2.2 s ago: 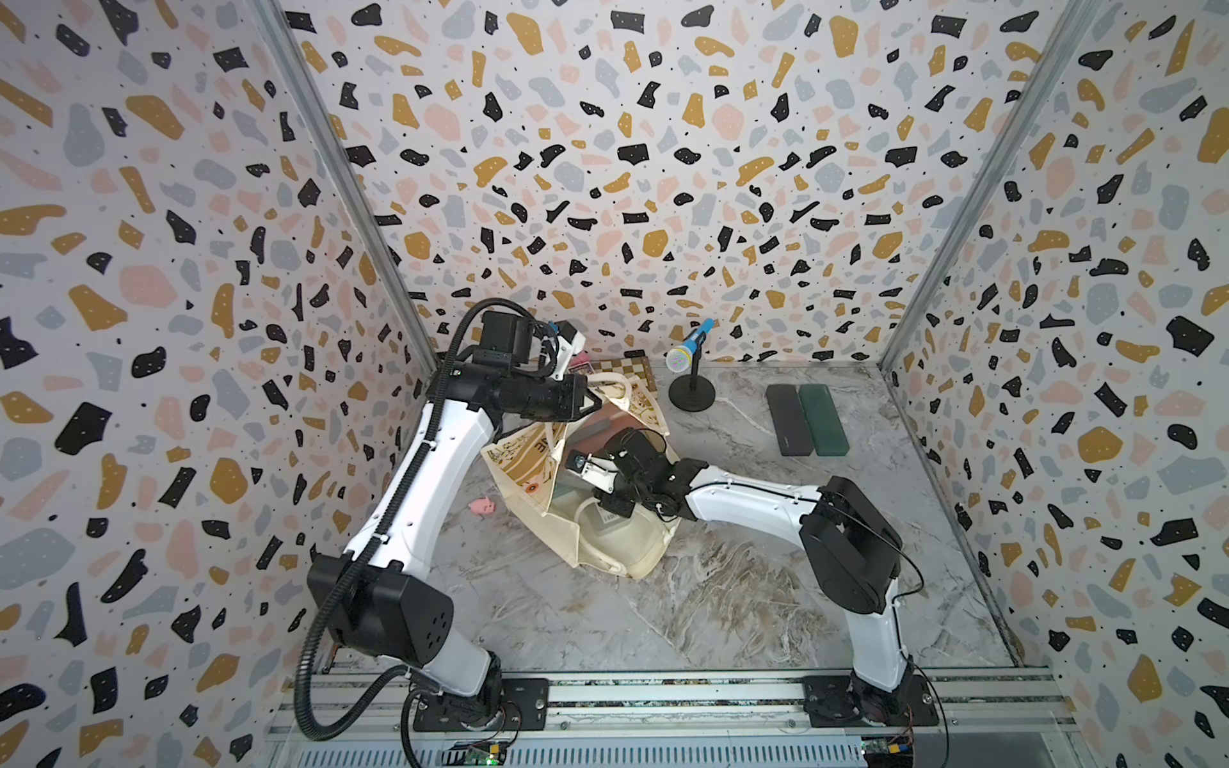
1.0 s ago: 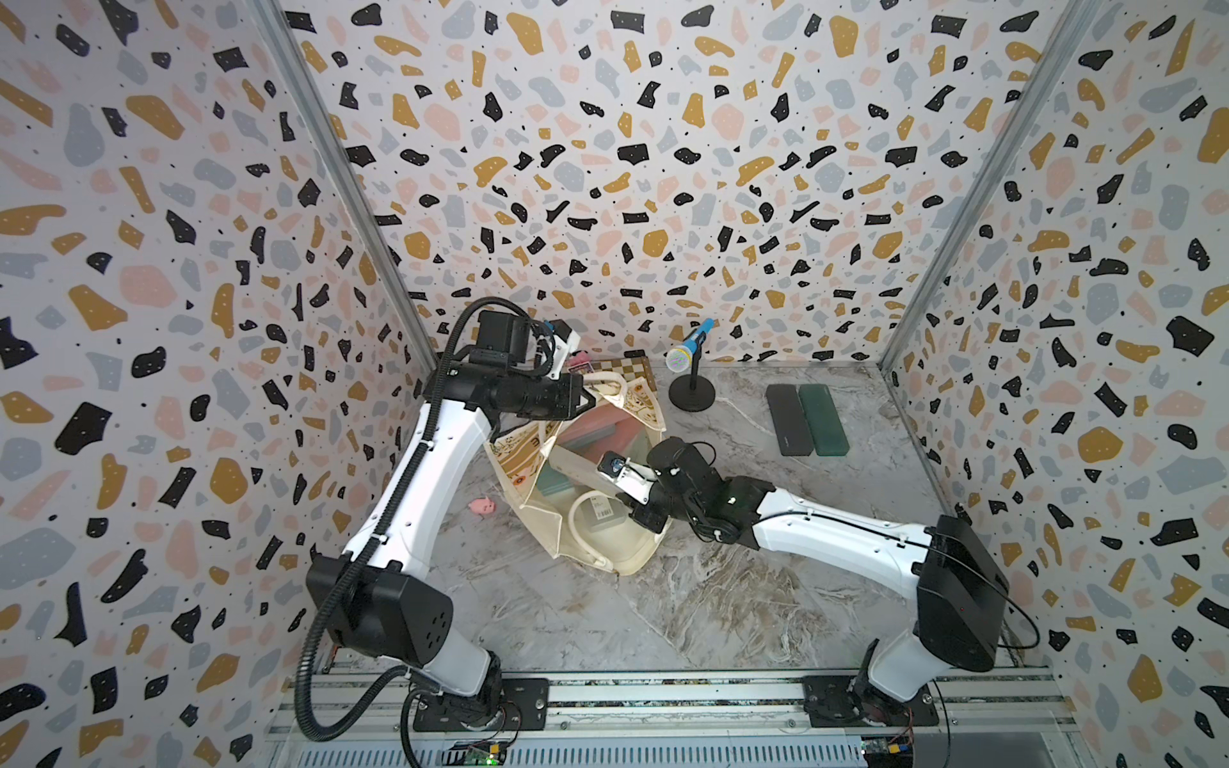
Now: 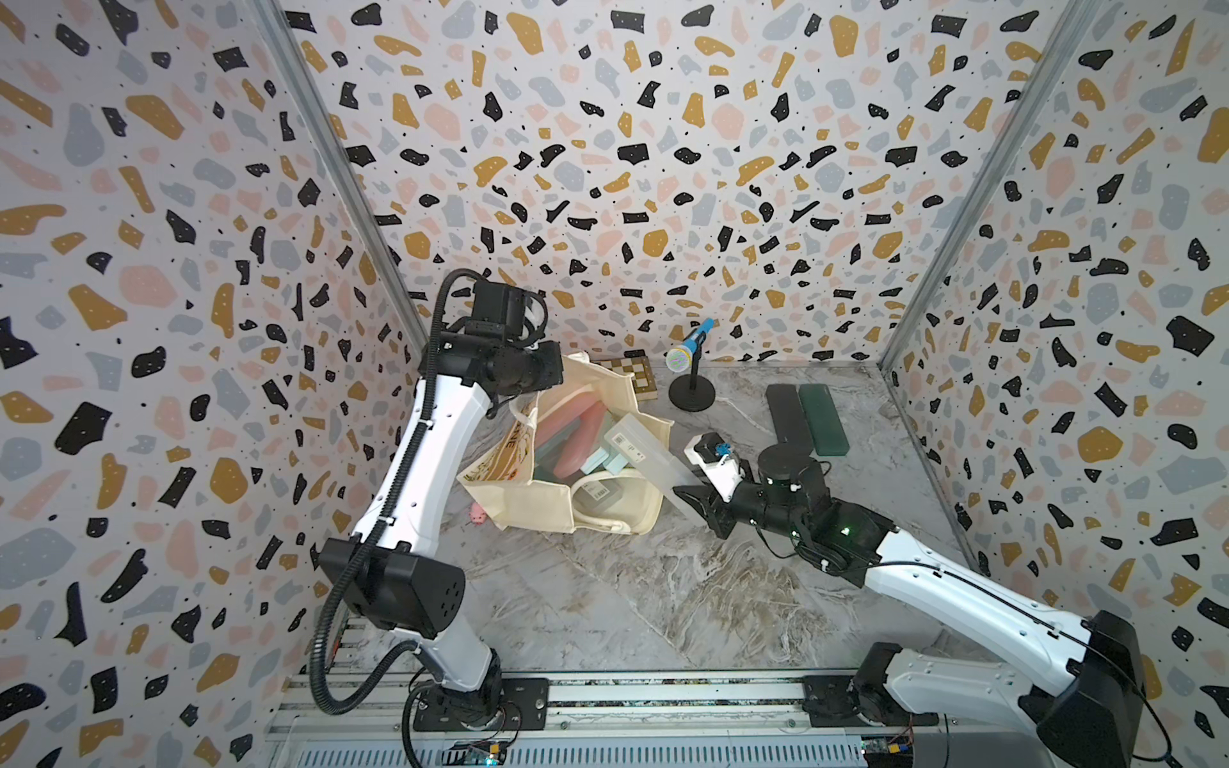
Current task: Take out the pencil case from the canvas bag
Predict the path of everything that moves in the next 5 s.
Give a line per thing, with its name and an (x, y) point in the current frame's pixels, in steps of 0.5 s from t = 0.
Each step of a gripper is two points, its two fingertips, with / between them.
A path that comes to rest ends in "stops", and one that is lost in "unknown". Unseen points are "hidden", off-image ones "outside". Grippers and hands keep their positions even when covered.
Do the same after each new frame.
translucent white pencil case: (653, 455) (723, 425) (772, 417) stops
left gripper: (559, 371)/(559, 378) (554, 371)/(554, 378) (540, 378)/(540, 386) (528, 383)/(528, 391) (526, 384)/(526, 392) (526, 384)/(526, 392) (530, 382)/(530, 390) (532, 382)/(532, 390) (532, 382)/(532, 390) (532, 382)/(532, 390) (555, 377)/(555, 385)
right gripper: (682, 478)/(674, 490) (736, 451)/(730, 462) (768, 432)/(766, 444) (755, 419)/(753, 429) (745, 416)/(743, 426) (735, 415)/(734, 425) (745, 407)/(743, 417) (739, 411)/(737, 420) (741, 411)/(739, 420) (745, 411)/(743, 420) (760, 398)/(756, 412)

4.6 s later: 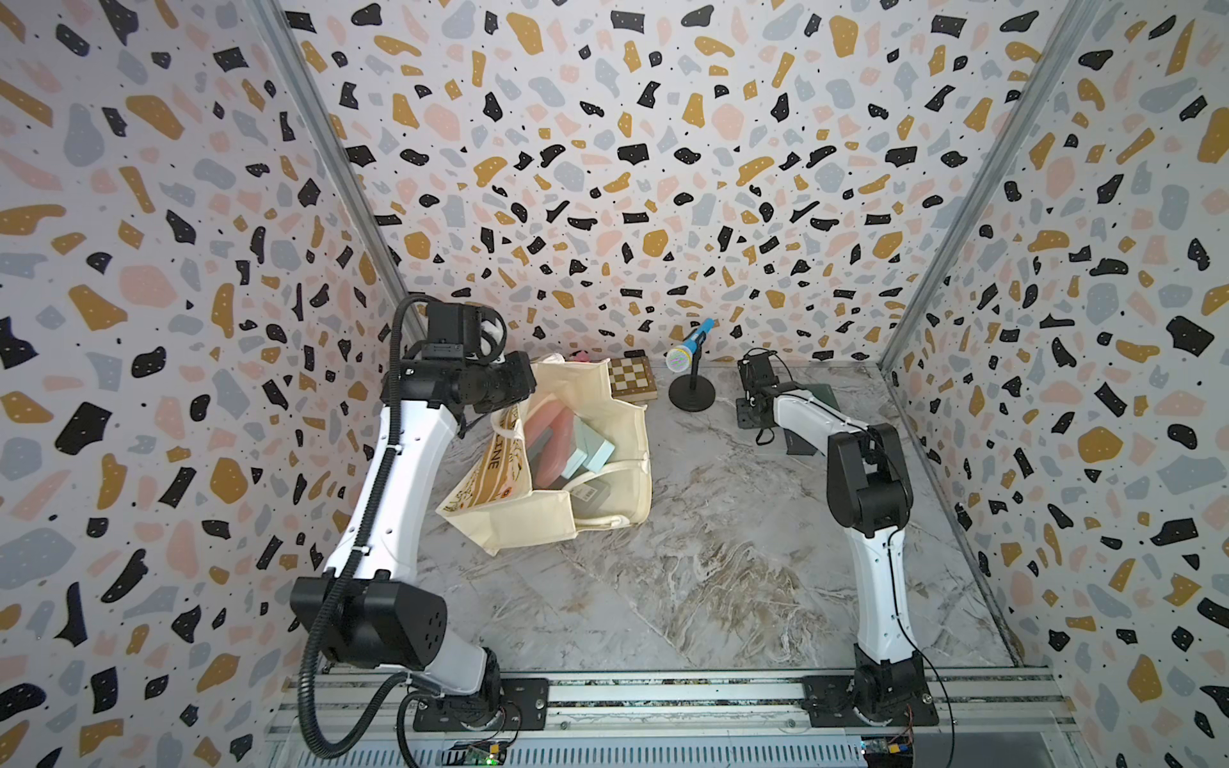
light blue pencil case: (595, 449) (609, 447) (623, 456) (624, 457) (624, 457) (624, 457) (624, 457) (627, 460) (639, 471) (662, 473) (712, 469)
light blue pencil case: (574, 461) (588, 459) (604, 466) (605, 467) (605, 467) hidden hidden hidden (594, 458) (592, 454) (587, 451)
left gripper: (532, 382)/(532, 390) (559, 376)/(559, 384) (591, 389)/(591, 397) (593, 390)/(593, 397) (593, 390)/(593, 397) (593, 390)/(593, 397) (593, 390)/(593, 397) (588, 389)/(588, 397) (573, 387)/(573, 395) (559, 385)/(559, 393) (549, 384)/(549, 392)
right gripper: (745, 411)/(743, 420) (762, 396)/(759, 411) (710, 451)/(694, 463) (642, 496)/(632, 513) (615, 481)/(606, 497) (608, 475)/(600, 490) (614, 467)/(608, 482) (628, 476)/(622, 490) (658, 492)/(650, 505) (687, 496)/(678, 510) (730, 492)/(723, 505)

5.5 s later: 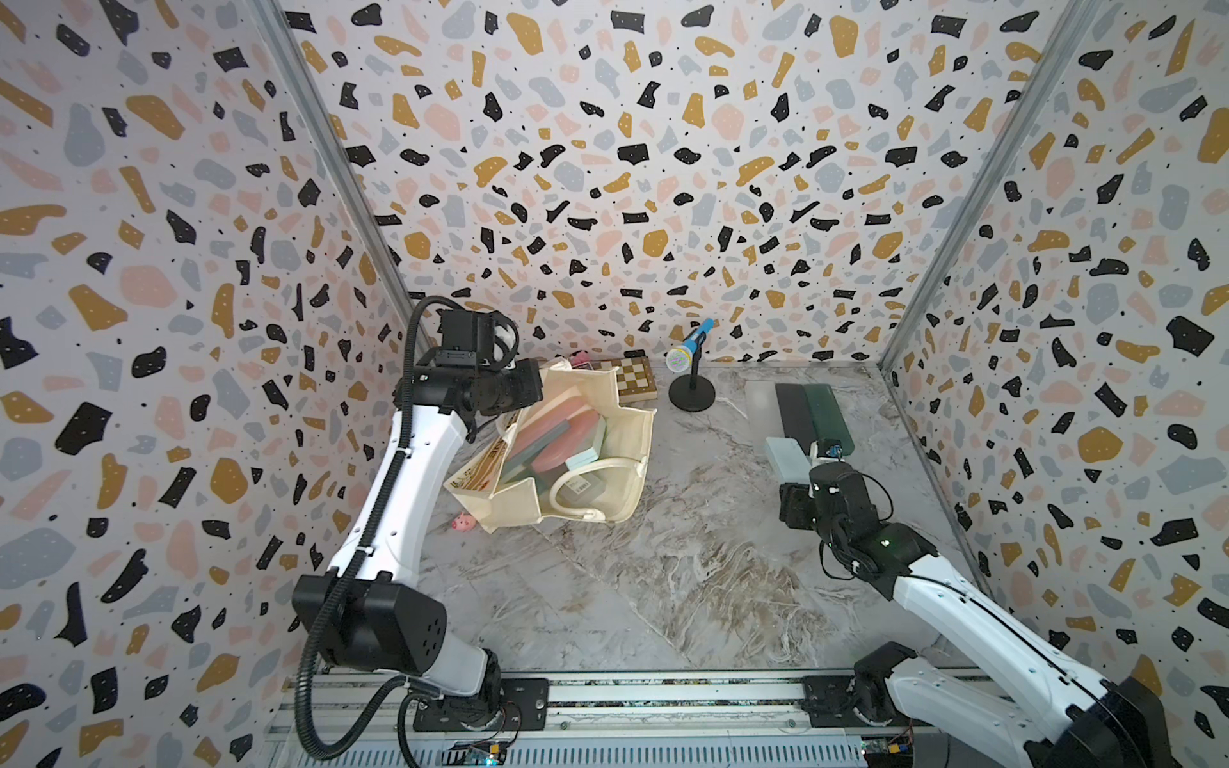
light blue pencil case: (789, 467) (781, 492) (784, 498) (786, 503) (788, 505) (808, 500) (829, 493) (834, 493) stops
light blue pencil case: (582, 453) (582, 454) (582, 455) (586, 457) (588, 453) (588, 453) (588, 453) (588, 453) (588, 453) (595, 455) (609, 463)
left gripper: (541, 384)/(541, 392) (542, 384)/(542, 392) (544, 384)/(544, 391) (545, 377)/(545, 385) (543, 367)/(543, 374) (545, 366)/(545, 374) (548, 365)/(548, 373) (549, 366)/(549, 374) (549, 367)/(549, 374) (562, 374)/(562, 381) (584, 386)/(584, 394)
right gripper: (793, 484)/(789, 497) (781, 509)/(779, 524) (777, 523)/(775, 538) (770, 499)/(770, 512) (769, 492)/(769, 505) (792, 486)/(792, 500) (812, 483)/(811, 496) (810, 493)/(808, 506) (813, 499)/(811, 513) (817, 476)/(810, 491) (746, 488)/(731, 500)

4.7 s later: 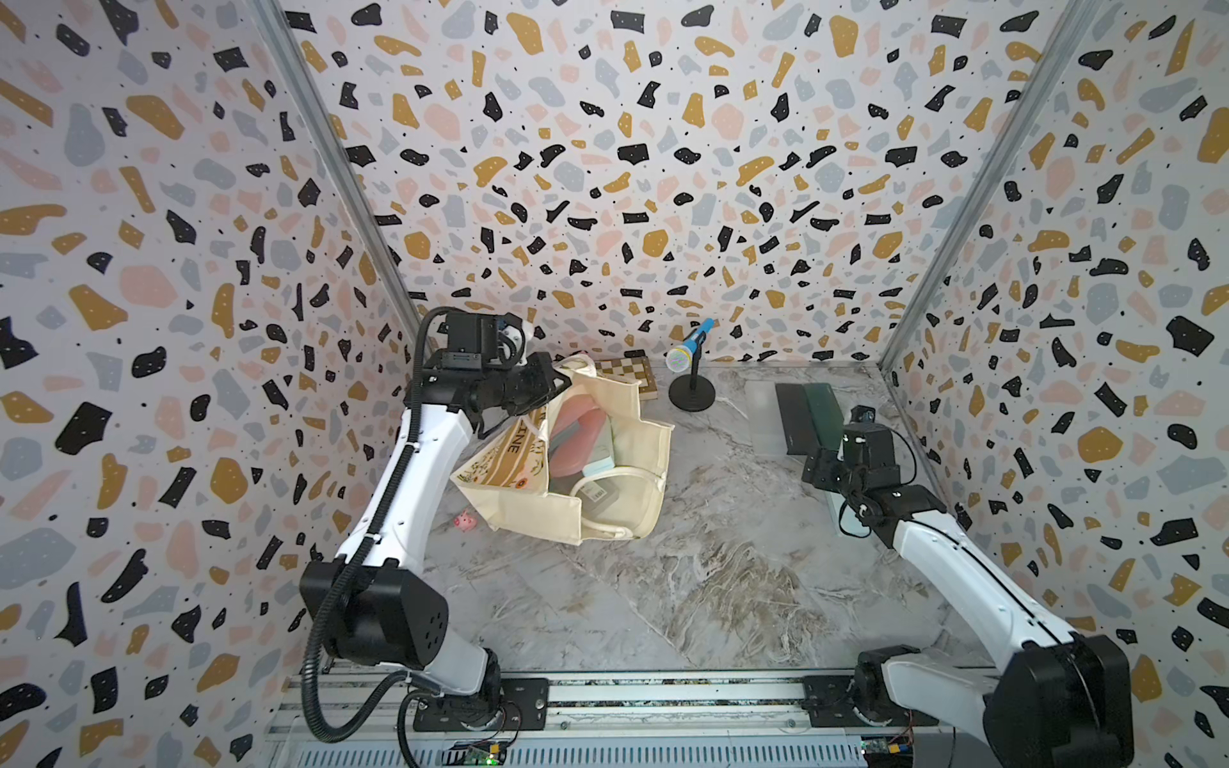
light blue pencil case: (599, 457) (615, 467) (618, 468) (618, 468) (618, 468) (618, 468) (618, 468) (618, 468) (622, 474) (643, 482) (674, 492)
left gripper: (570, 378)/(570, 386) (593, 391)/(593, 399) (597, 394)/(597, 401) (597, 394)/(597, 401) (597, 394)/(597, 401) (597, 394)/(597, 401) (597, 394)/(597, 401) (596, 394)/(596, 401) (589, 392)/(589, 400) (581, 390)/(581, 398) (572, 388)/(572, 396)
right gripper: (816, 461)/(806, 476) (699, 506)/(680, 516) (630, 504)/(614, 516) (601, 487)/(589, 500) (596, 467)/(586, 480) (601, 457)/(591, 471) (608, 460)/(600, 473) (618, 467)/(610, 480) (631, 483)/(622, 496) (657, 499)/(647, 512) (694, 515)/(681, 527)

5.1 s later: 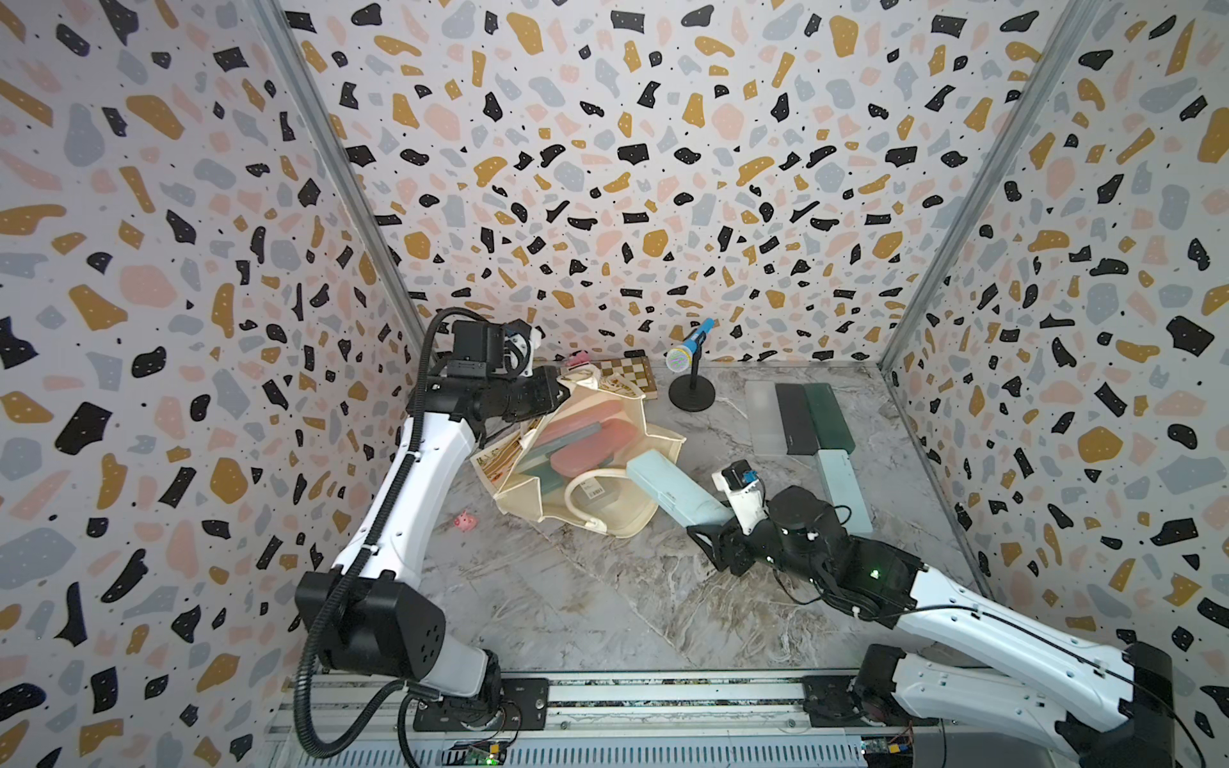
cream canvas bag: (576, 461) (572, 458) (577, 465) (584, 478) (587, 491) (588, 493) (588, 493) (583, 484) stops
light blue pencil case: (680, 493) (729, 480) (778, 483) (799, 490) (802, 490) (804, 493) (805, 495) (805, 498) (806, 500) (812, 500) (816, 499)
left gripper: (570, 388)/(570, 396) (551, 370)/(551, 378) (557, 372)/(557, 380) (572, 388)/(572, 396) (582, 406)/(582, 413) (587, 409)/(587, 417) (588, 409)/(588, 417) (573, 404)/(573, 412) (561, 399)/(561, 407) stops
right gripper: (701, 518)/(688, 530) (742, 506)/(729, 518) (782, 502)/(773, 515) (798, 502)/(792, 515) (799, 500)/(795, 513) (797, 505)/(793, 519) (792, 513)/(788, 526) (784, 503)/(781, 516) (778, 498)/(778, 512) (782, 499)/(782, 513) (792, 483)/(789, 497)

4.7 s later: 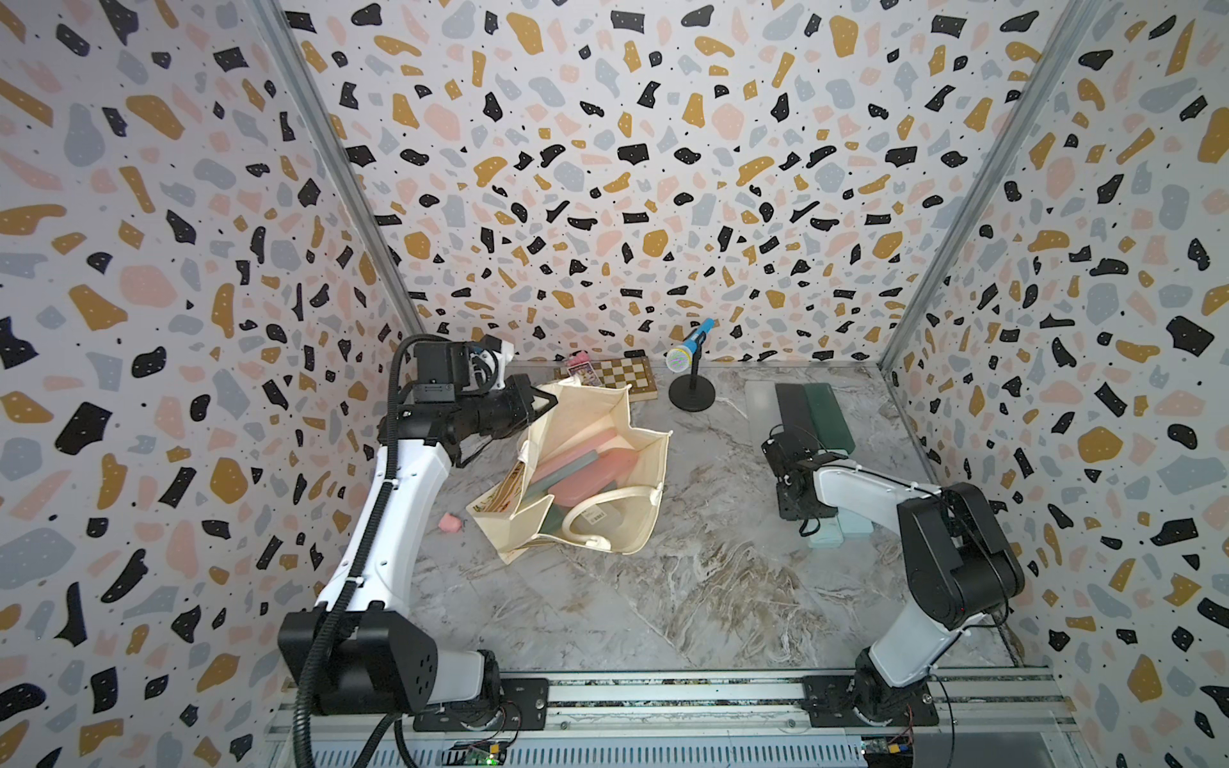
cream canvas bag: (576, 476) (577, 477) (583, 481) (605, 486) (600, 481) (567, 458) (555, 449) (579, 471) (594, 486) (597, 493) (595, 497)
left gripper: (557, 397)/(557, 405) (562, 400)/(562, 407) (577, 403)/(577, 411) (624, 415)/(623, 423) (604, 398)/(603, 406) (558, 363)/(558, 371) (564, 364)/(563, 372) (606, 403)/(604, 410) (622, 423)/(620, 431) stops
right gripper: (785, 499)/(785, 513) (796, 473)/(791, 487) (803, 455)/(792, 467) (782, 475)/(764, 474) (774, 482)/(754, 475) (778, 480)/(759, 473) (763, 483)/(743, 485) (730, 492)/(709, 509) (674, 528)/(658, 543) (629, 537)/(615, 553) (628, 513)/(614, 526)

